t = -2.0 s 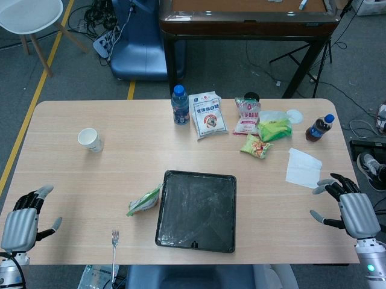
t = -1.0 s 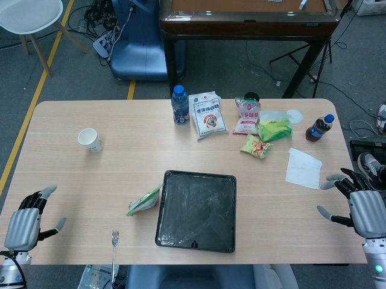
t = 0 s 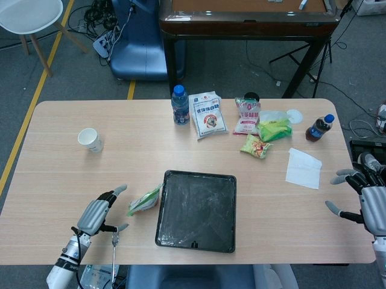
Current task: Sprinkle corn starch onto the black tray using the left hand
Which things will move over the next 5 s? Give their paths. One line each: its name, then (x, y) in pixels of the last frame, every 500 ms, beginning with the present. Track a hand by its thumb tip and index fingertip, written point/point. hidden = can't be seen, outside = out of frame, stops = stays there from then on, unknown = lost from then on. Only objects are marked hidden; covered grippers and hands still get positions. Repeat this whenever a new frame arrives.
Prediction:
green and white corn starch bag: (145, 201) (146, 200) (147, 197) (146, 192) (144, 188) (146, 188) (159, 193) (169, 200) (165, 209) (160, 210) (158, 206)
left robot hand: (128, 225)/(126, 186) (141, 216)/(138, 179) (149, 210)/(145, 176) (149, 204)/(145, 181) (148, 199)/(142, 183) (149, 198)/(147, 183) (155, 200)/(161, 186) (161, 203)/(166, 193) (159, 206)/(156, 195) (156, 206)/(150, 196) (153, 202)/(146, 193)
right robot hand: (326, 202)/(331, 182) (330, 204)/(335, 184) (332, 204)/(338, 185) (333, 205)/(338, 185) (332, 204)/(338, 185) (331, 204)/(337, 185) (330, 204)/(336, 185) (331, 205)/(337, 186) stops

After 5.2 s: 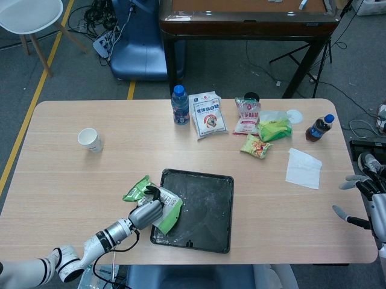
green and white corn starch bag: (157, 205) (156, 206) (156, 205) (160, 198) (156, 189) (152, 187) (150, 191) (148, 194) (147, 198) stops
left robot hand: (152, 200)/(145, 191) (151, 202)/(143, 193) (151, 202)/(142, 193) (154, 198)/(148, 187) (152, 195)/(154, 181) (150, 196)/(154, 181) (149, 200)/(155, 181) (146, 205)/(157, 180) (144, 211)/(154, 178) (141, 214)/(151, 176) (143, 217)/(151, 175)

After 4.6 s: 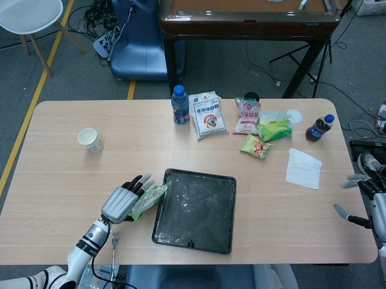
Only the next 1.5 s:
green and white corn starch bag: (147, 201) (147, 201) (147, 200) (152, 210)
left robot hand: (141, 215)/(151, 175) (143, 217)/(151, 175) (135, 215)/(141, 170) (107, 205)/(102, 159)

